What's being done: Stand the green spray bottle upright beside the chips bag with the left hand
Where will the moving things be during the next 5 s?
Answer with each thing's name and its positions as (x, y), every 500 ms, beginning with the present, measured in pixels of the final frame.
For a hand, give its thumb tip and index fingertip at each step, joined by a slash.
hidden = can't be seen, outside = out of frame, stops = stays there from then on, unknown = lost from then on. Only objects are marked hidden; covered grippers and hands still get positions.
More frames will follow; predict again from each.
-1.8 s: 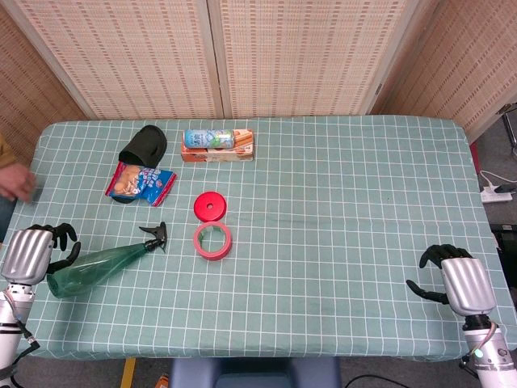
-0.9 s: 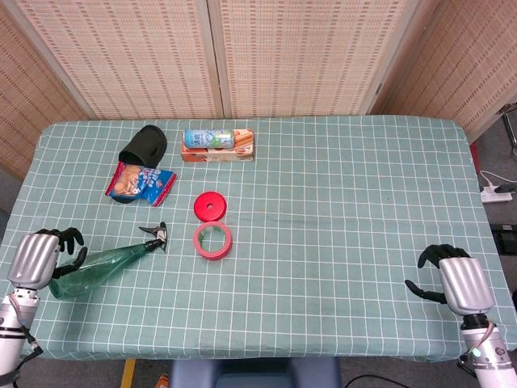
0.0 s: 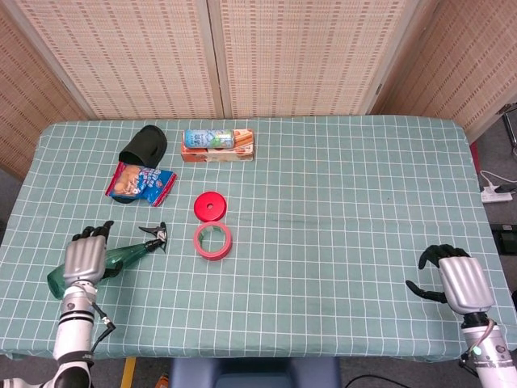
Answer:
green spray bottle: (102, 266) (102, 266) (102, 266) (102, 266) (102, 266) (102, 267) (104, 270) (105, 273) (100, 271) (91, 257) (87, 209)
left robot hand: (120, 263)/(111, 222) (134, 263)/(124, 226) (133, 262)/(124, 229) (130, 261)/(121, 234) (118, 257)/(113, 238) (126, 264)/(116, 239) (133, 268)/(122, 241) (136, 270)/(125, 248) (132, 266)/(121, 249) (120, 250)/(109, 236) (100, 205)/(87, 192)

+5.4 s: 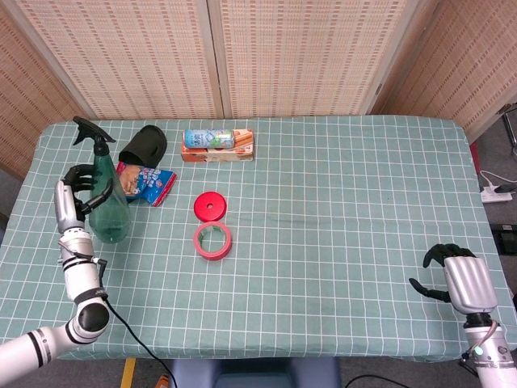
green spray bottle: (105, 190) (109, 176) (106, 181) (101, 191) (93, 201) (85, 207) (86, 210) stops
left robot hand: (111, 180)/(97, 169) (113, 173)/(97, 159) (108, 178)/(91, 164) (102, 187)/(84, 174) (95, 196)/(75, 183) (94, 203)/(59, 184) (93, 208)/(53, 189) (81, 214)/(36, 193) (52, 208)/(10, 193) (31, 215)/(8, 200) (39, 247)/(30, 215)
right robot hand: (410, 280)/(425, 267) (409, 278)/(424, 265) (408, 278)/(423, 265) (407, 278)/(421, 265) (405, 279)/(420, 266) (405, 280)/(419, 267) (405, 280)/(420, 269) (402, 281)/(417, 270) stops

